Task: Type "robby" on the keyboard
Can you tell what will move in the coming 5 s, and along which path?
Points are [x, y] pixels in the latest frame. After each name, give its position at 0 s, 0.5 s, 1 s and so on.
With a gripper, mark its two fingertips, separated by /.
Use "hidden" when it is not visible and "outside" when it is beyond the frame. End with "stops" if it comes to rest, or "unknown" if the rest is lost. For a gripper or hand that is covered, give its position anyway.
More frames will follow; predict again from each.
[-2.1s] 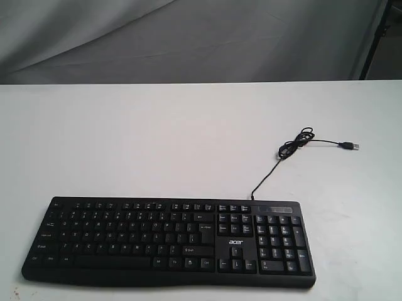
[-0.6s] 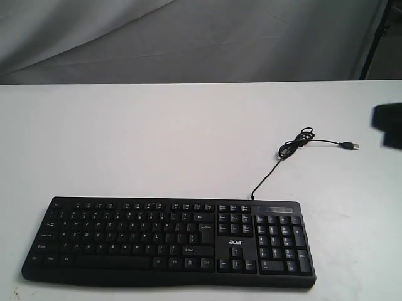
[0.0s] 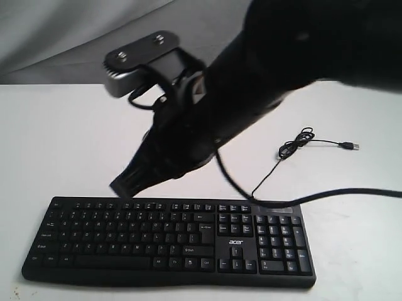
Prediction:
robot's right gripper: [146, 169]/[146, 169] [96, 191]/[96, 191] [90, 210]/[90, 210] [93, 218]/[93, 218] [93, 218]/[93, 218] [94, 221]/[94, 221] [134, 204]/[134, 204] [148, 216]/[148, 216] [153, 220]/[153, 220] stops

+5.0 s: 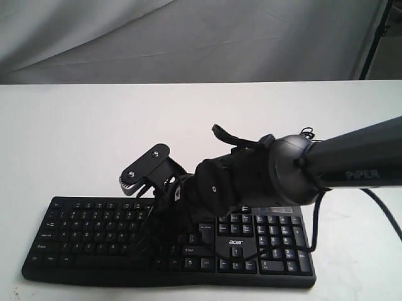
robot's right gripper: [154, 219]/[154, 219] [114, 221]/[114, 221] [103, 244]/[103, 244] [104, 244]/[104, 244] [104, 243]/[104, 243] [106, 246]/[106, 246] [109, 207]/[109, 207] [110, 211]/[110, 211] [115, 214]/[115, 214] [118, 220]/[118, 220] [111, 201]/[111, 201]

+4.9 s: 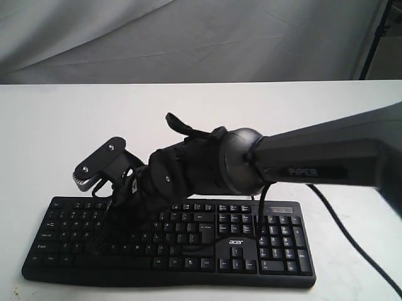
robot's right gripper: [114, 212]/[114, 212] [160, 158]/[160, 158] [217, 158]/[217, 158] [317, 142]/[317, 142] outside outside outside outside outside stops

